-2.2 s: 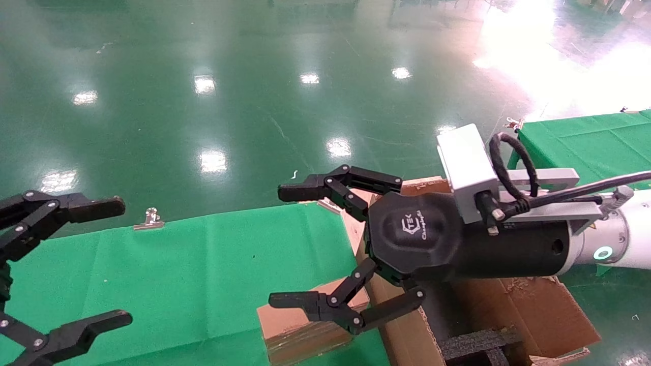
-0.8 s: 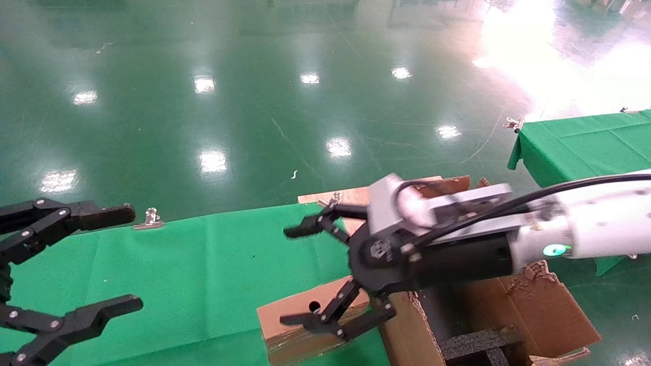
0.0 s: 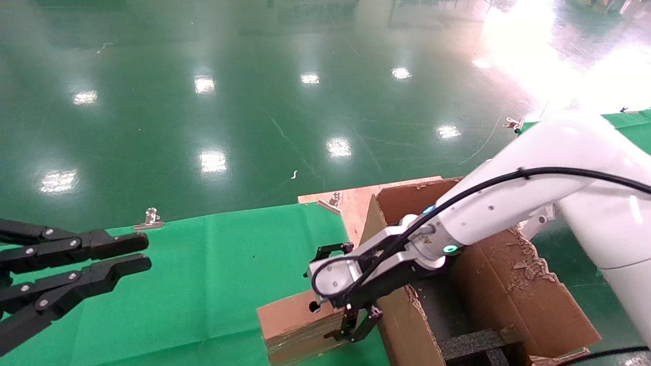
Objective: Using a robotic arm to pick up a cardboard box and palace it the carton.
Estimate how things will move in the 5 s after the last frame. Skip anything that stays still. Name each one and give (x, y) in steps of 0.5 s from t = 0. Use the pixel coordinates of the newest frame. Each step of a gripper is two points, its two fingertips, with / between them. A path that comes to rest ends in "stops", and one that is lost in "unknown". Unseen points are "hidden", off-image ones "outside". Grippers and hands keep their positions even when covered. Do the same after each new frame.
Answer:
small cardboard box: (311, 322) (311, 322) (311, 322) (308, 306) (308, 250) (347, 188) (422, 179) (459, 198) (492, 224) (501, 235) (510, 246)
robot's left gripper: (97, 271)/(95, 245) (98, 264)/(96, 251) (96, 277)/(92, 240) (86, 301)/(80, 224) (76, 315)/(70, 217) stops
robot's right gripper: (322, 328)/(306, 280) (325, 324)/(306, 279) (322, 322)/(306, 283) (316, 314)/(306, 290) (313, 259)/(309, 247) (349, 188)/(346, 176) (443, 178)/(441, 167) (507, 203)/(508, 193) (506, 214)/(509, 206) (518, 221)/(523, 216) (519, 225)/(525, 221)

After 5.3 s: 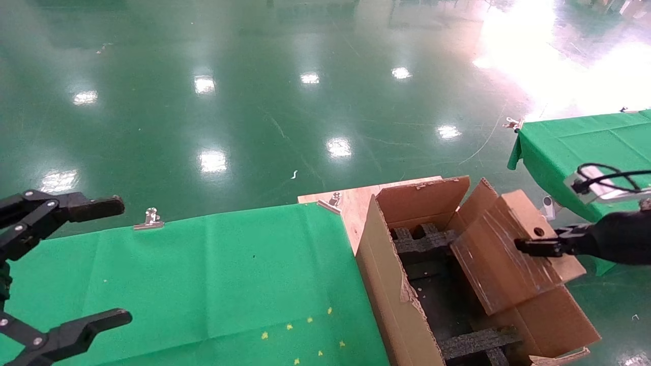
small cardboard box: (515, 252) (508, 262) (500, 270) (491, 278) (482, 285) (480, 287) (481, 286) (469, 292) stops
robot's right gripper: (520, 236)/(526, 233) (514, 248)/(520, 246) (499, 259)/(505, 257) (484, 270)/(490, 268) (476, 281)/(481, 279) (474, 284)/(480, 281) (475, 280)/(487, 275) (468, 251)/(491, 241) (406, 201)/(432, 185) (363, 198)/(387, 176) (345, 205)/(368, 179)

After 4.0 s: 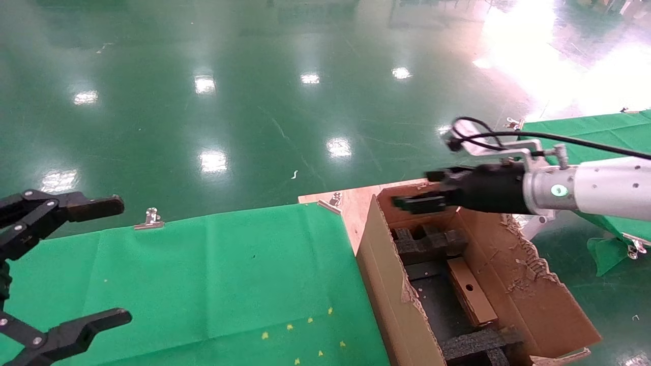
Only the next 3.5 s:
robot's right gripper: (406, 201)/(432, 185) (363, 198)/(387, 176) (345, 205)/(368, 179) (314, 219)/(333, 183) (292, 237)/(306, 187) (283, 265)/(290, 193) (286, 285)/(288, 198) (285, 283)/(288, 197)

